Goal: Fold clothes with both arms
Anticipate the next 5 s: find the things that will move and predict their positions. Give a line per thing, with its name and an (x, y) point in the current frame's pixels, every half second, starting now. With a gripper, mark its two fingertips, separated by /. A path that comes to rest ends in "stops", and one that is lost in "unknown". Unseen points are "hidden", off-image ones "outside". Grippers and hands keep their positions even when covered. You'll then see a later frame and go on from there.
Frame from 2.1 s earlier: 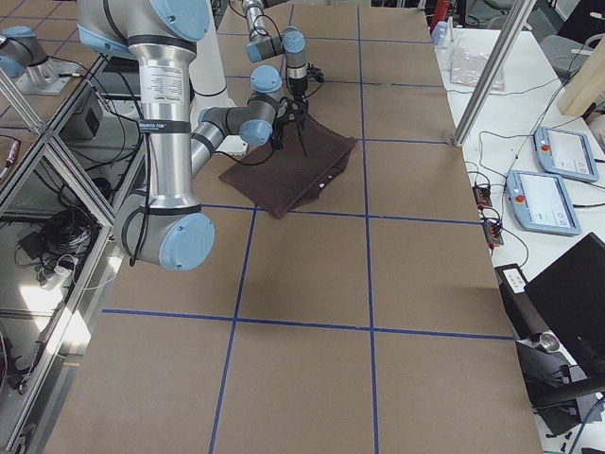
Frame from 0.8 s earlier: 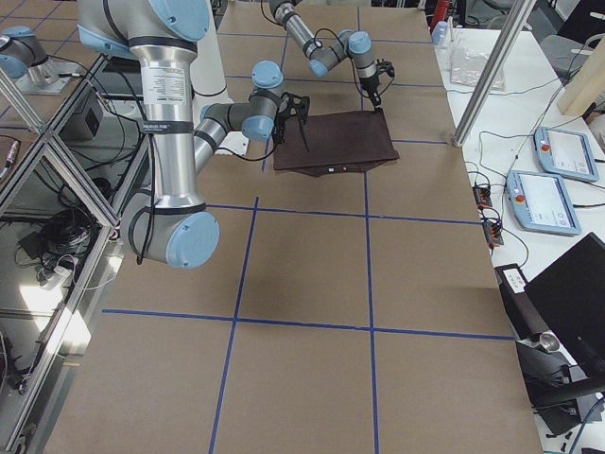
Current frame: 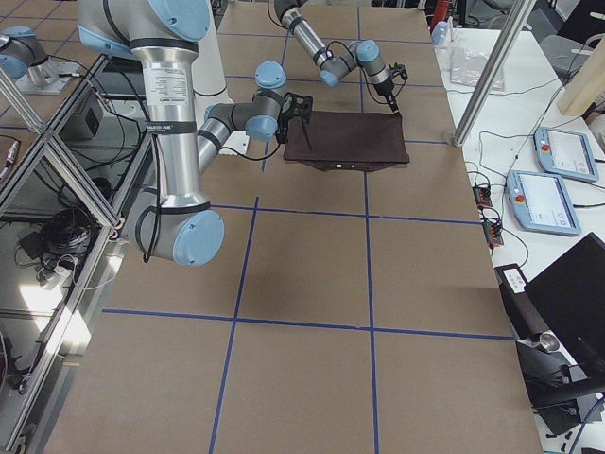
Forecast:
robot's left gripper: (396, 112)/(397, 115) (394, 103)/(398, 112) (377, 83)/(380, 92) (367, 72)/(369, 81) stops
robot's right gripper: (290, 119)/(286, 141) (298, 133)/(294, 154) (305, 135)/(304, 152) (301, 140)/(301, 154) (295, 149)/(295, 162) (295, 150)/(296, 163) (296, 153)/(296, 166) (297, 155)/(298, 168) (299, 158)/(300, 171) (297, 170)/(299, 183) (298, 157)/(301, 171)

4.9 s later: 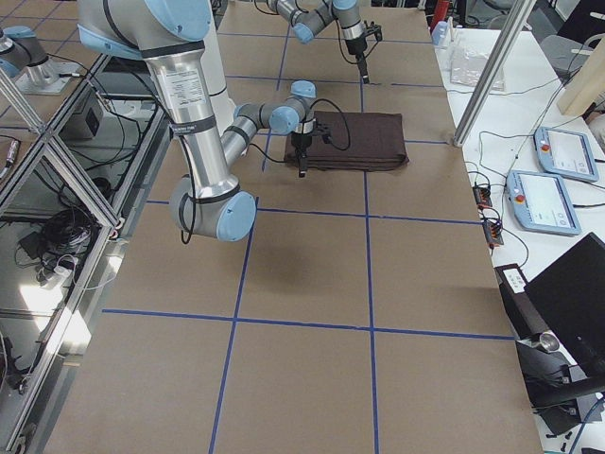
robot's right gripper: (298, 163)/(301, 177) (291, 150)/(295, 164) (291, 151)/(295, 164) (294, 154)/(298, 167) (295, 157)/(299, 170) (299, 166)/(302, 179) (303, 161)/(306, 175) (307, 149)/(311, 163) (303, 154)/(306, 167) (303, 158)/(307, 170) (309, 164)/(312, 177)

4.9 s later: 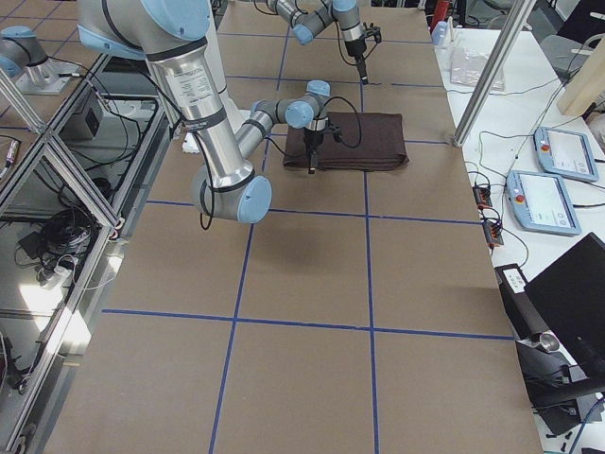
robot's left gripper: (364, 75)/(366, 84) (363, 75)/(365, 85) (345, 81)/(348, 89) (307, 99)/(313, 107) (294, 106)/(299, 115) (291, 110)/(296, 119) (291, 111)/(295, 118) (293, 113)/(293, 114) stops
robot's right gripper: (308, 161)/(310, 174) (317, 165)/(319, 179) (322, 138)/(324, 154) (321, 124)/(323, 141) (321, 122)/(322, 139) (321, 121)/(322, 139) (321, 122)/(322, 139) (321, 122)/(322, 139) (317, 124)/(315, 141) (304, 132)/(293, 147) (296, 147)/(284, 160)

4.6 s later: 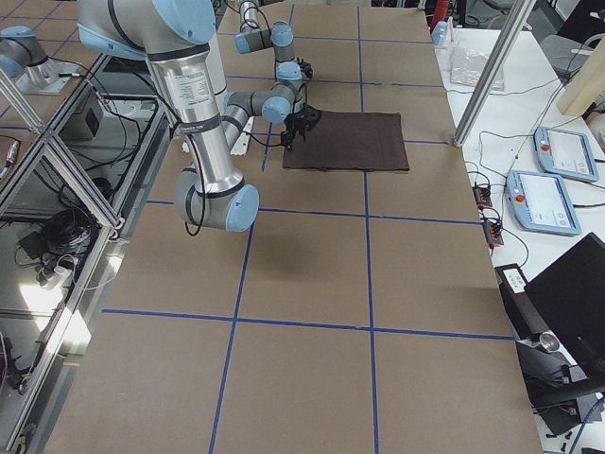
dark brown shirt: (346, 141) (346, 141) (346, 141) (347, 141) (348, 140) (343, 138) (336, 136) (333, 134) (336, 133) (340, 132) (344, 132)
robot's left gripper: (292, 111)/(292, 112) (292, 111)/(292, 111) (292, 111)/(292, 111) (292, 111)/(292, 111) (292, 111)/(292, 111) (292, 110)/(292, 110) (286, 104)/(286, 104) (272, 97)/(272, 97) (281, 91)/(281, 91) (307, 86)/(308, 87) (324, 90)/(324, 90)
robot's right gripper: (301, 135)/(290, 150) (296, 148)/(284, 161) (297, 152)/(284, 165) (296, 155)/(286, 164) (296, 154)/(293, 157) (296, 152)/(295, 153) (291, 147)/(290, 147) (277, 137)/(276, 137) (294, 131)/(293, 131) (325, 131)/(325, 132) (341, 135)/(341, 136)

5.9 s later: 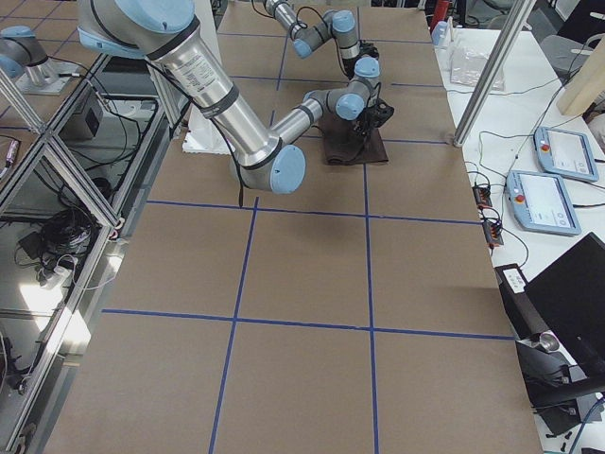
robot's left gripper: (359, 96)/(359, 96) (389, 78)/(396, 85) (382, 73)/(388, 81) (378, 49)/(381, 58) (381, 1)/(376, 12) outside outside outside stops
robot's right gripper: (364, 135)/(363, 136) (401, 133)/(394, 141) (404, 126)/(394, 141) (400, 137)/(395, 155) (398, 203)/(401, 230) (361, 266)/(366, 299) (346, 273)/(350, 305) (336, 280)/(338, 313) (320, 294)/(319, 329) stops

